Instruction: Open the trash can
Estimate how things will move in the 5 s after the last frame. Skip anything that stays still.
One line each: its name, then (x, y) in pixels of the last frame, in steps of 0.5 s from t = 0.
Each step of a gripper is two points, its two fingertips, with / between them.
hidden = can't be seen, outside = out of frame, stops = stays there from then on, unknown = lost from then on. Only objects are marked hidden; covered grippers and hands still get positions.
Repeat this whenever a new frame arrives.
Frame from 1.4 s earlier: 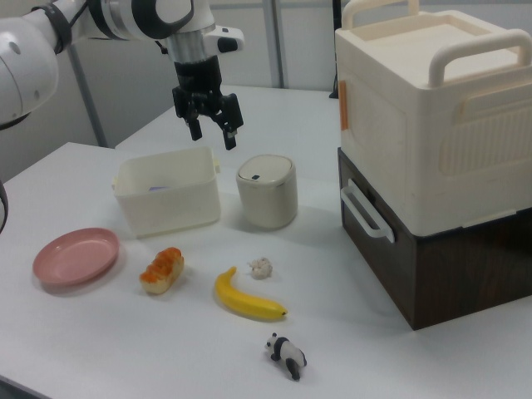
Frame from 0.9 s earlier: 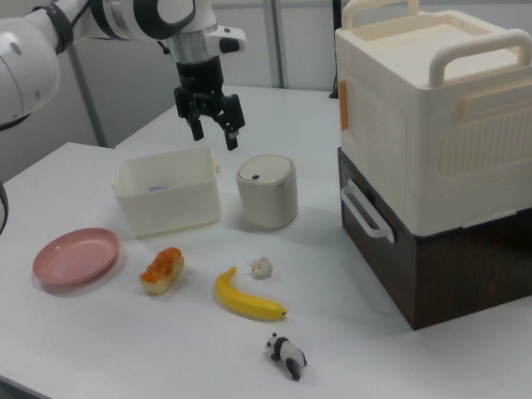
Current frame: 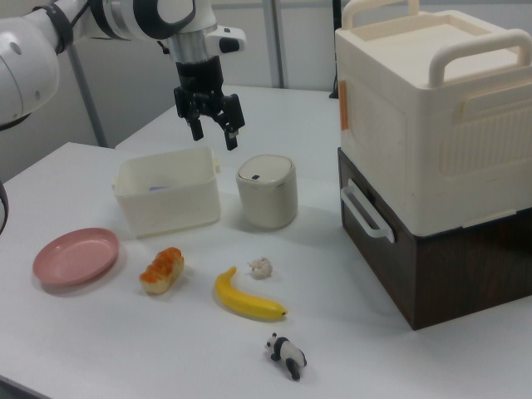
gripper: (233, 149)/(202, 140) (234, 148)/(201, 141) (232, 148)/(199, 140) (232, 148)/(199, 140) (228, 147)/(195, 140) (222, 145)/(205, 141) (229, 147)/(228, 147) (243, 152)/(243, 152) (259, 165)/(259, 165) (261, 171)/(261, 171) (262, 179)/(262, 179)

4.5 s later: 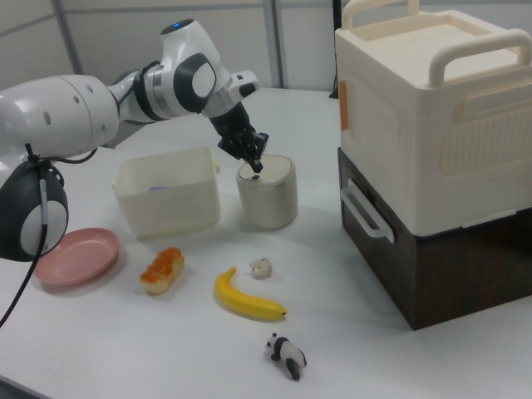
small cream trash can: (267, 191) (267, 191) (267, 191) (267, 191) (267, 191) (268, 190) (268, 186) (268, 181) stops
gripper: (261, 170)/(261, 171) (262, 179)/(262, 179) (260, 179)/(260, 179) (261, 177)/(261, 177) (261, 177)/(261, 177) (263, 178)/(263, 178) (263, 163)/(263, 163) (234, 130)/(234, 130) (213, 129)/(212, 129) (218, 137)/(206, 133) (236, 136)/(201, 127)

